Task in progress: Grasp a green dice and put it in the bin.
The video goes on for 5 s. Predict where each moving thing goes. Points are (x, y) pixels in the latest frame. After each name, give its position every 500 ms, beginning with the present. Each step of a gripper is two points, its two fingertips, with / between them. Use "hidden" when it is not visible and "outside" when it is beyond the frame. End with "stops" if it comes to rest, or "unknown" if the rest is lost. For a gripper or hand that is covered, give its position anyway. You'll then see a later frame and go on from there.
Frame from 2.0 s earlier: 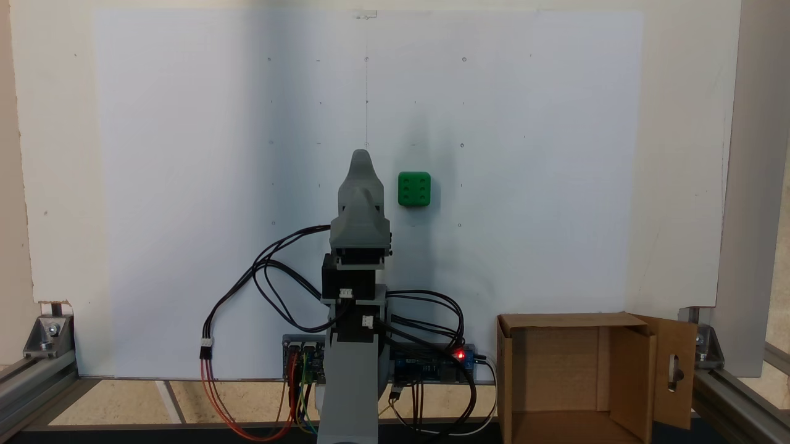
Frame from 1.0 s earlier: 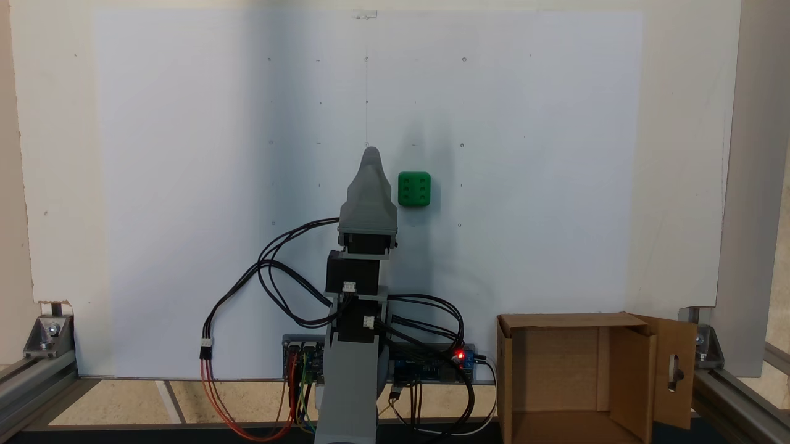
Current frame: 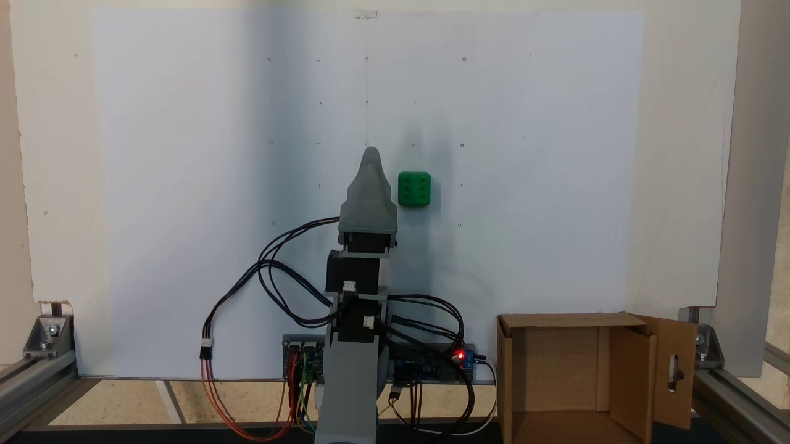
gray robot gripper: (372, 164)/(372, 149) (364, 163)/(365, 148) (368, 152)/(368, 155) (377, 126)/(377, 135) (378, 160)/(378, 171) (396, 209)/(393, 227) (417, 187)/(414, 219) (418, 176)/(414, 215) (418, 165)/(415, 210) (417, 157)/(415, 207) (412, 158)/(410, 207)

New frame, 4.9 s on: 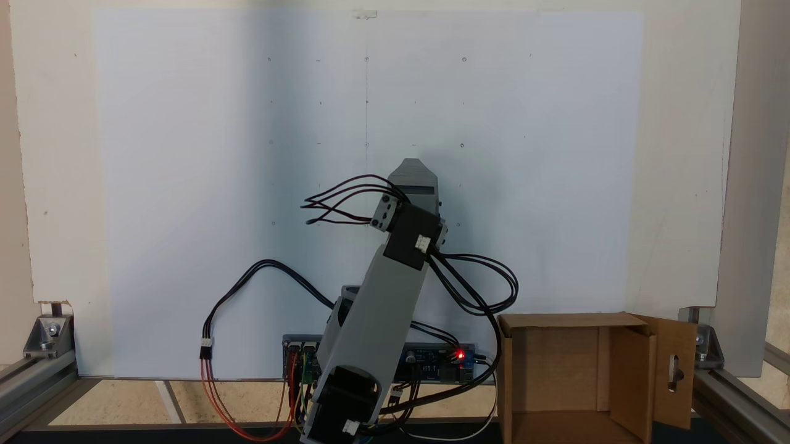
green dice: hidden hidden hidden hidden hidden hidden (528, 297) (561, 347) (573, 351) (578, 341) (579, 339)
gray robot gripper: (411, 160)/(410, 207) (413, 149)/(412, 205) (415, 147)/(413, 205) (417, 147)/(415, 205) (418, 160)/(415, 206) (434, 171)/(427, 206) (527, 263)/(496, 291) (583, 350)/(541, 354) (612, 365)/(564, 362) (639, 364)/(585, 357) (598, 183)/(578, 194)

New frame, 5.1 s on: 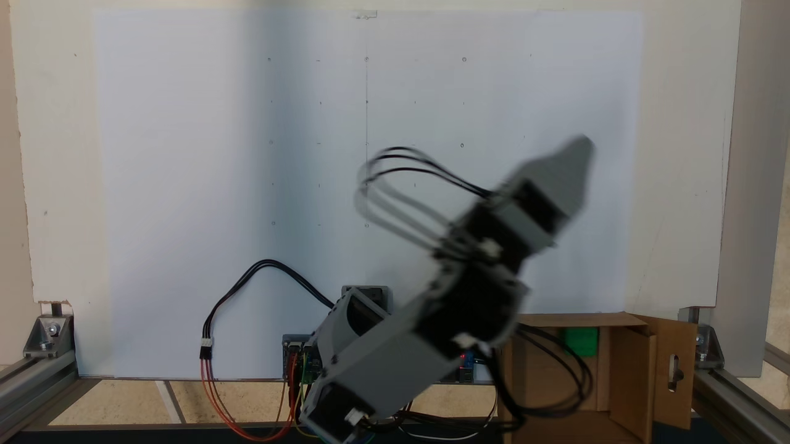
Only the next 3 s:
gray robot gripper: (586, 138)/(575, 153) (378, 121)/(377, 131) (358, 107)/(358, 116) (359, 120)/(359, 127) (358, 156)/(358, 146) (357, 186)/(355, 150) (357, 190)/(354, 150)

